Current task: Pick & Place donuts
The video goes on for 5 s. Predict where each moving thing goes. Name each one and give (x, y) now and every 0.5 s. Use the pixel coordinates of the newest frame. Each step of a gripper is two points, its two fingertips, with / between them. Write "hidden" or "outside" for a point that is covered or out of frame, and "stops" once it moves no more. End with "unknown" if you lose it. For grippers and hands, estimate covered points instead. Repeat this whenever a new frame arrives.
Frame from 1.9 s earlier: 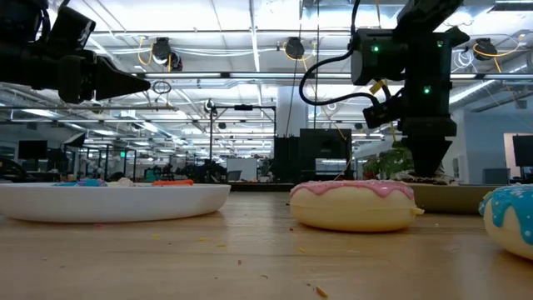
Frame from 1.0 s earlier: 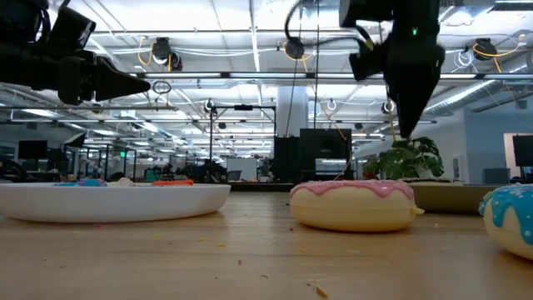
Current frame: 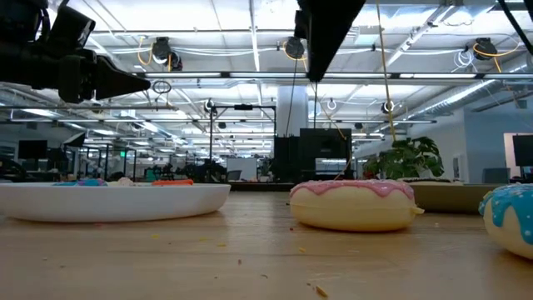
pink frosted donut: (353, 206) (353, 206) (353, 206) (355, 206) (354, 179) (350, 132) (353, 83) hidden (451, 19) (513, 148) (501, 158)
robot's right gripper: (323, 75)/(323, 76) (285, 73)/(285, 73) (294, 92)/(287, 102) (337, 174)/(317, 169) (356, 212)/(332, 203) (342, 161)/(341, 161) (351, 48)/(350, 50) outside (437, 38)/(436, 39) (497, 141)/(496, 141) (486, 155)/(485, 155)

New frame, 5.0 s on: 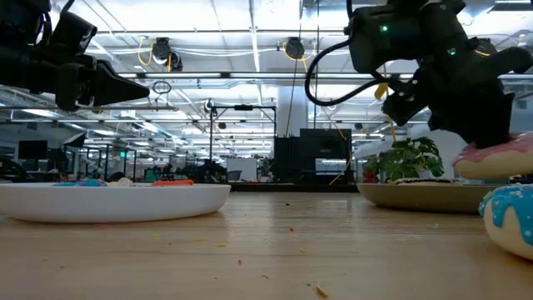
pink frosted donut: (501, 158) (502, 168) (509, 182) (507, 181) (507, 179) (504, 180) stops
robot's right gripper: (486, 155)/(485, 155) (494, 165)/(493, 165) (489, 177)/(488, 177) (495, 176)/(489, 176) (491, 160)/(482, 162) (491, 154)/(481, 157) (494, 150)/(486, 152) (398, 61)/(390, 77) outside (416, 35)/(415, 36) (509, 73)/(440, 105)

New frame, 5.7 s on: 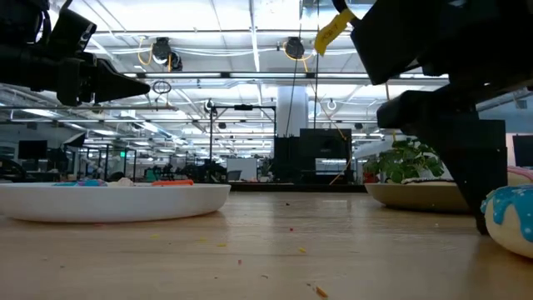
pink frosted donut: (501, 181) (501, 181) (501, 181) (501, 181) (501, 181) (502, 181) (506, 182) (510, 182) stops
blue frosted donut: (531, 222) (487, 140) (443, 58) (427, 71) (427, 137) (420, 156) (434, 171) (443, 178) (447, 181) stops
olive brown plate: (471, 198) (471, 198) (471, 198) (471, 198) (471, 198) (471, 198) (475, 199) (479, 199) stops
robot's right gripper: outside/(469, 210) (506, 226)/(469, 220) (435, 114)/(431, 116) (397, 53)/(397, 53) (423, 136)/(422, 136) (410, 149)/(410, 149) (425, 164)/(425, 164) (432, 165)/(425, 166) (404, 119)/(397, 125) outside (390, 4)/(390, 4)

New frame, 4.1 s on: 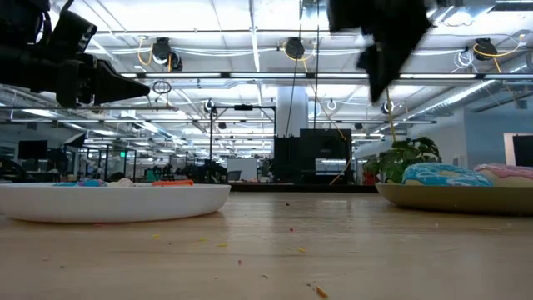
robot's left gripper: (152, 88)/(152, 89) (152, 92)/(151, 93) (152, 92)/(152, 93) (152, 86)/(152, 86) (148, 59)/(148, 59) (150, 33)/(150, 33) (124, 26)/(124, 26) (126, 66)/(126, 66) (131, 71)/(131, 71) (131, 77)/(131, 77) (133, 72)/(131, 71)
robot's right gripper: (383, 88)/(377, 98) outside (391, 10)/(391, 10) (410, 42)/(410, 42) (429, 33)/(429, 33) (432, 46)/(432, 46) (438, 45)/(438, 45) (433, 55)/(433, 55) (418, 74)/(418, 74) (419, 67)/(419, 67) (419, 66)/(419, 66)

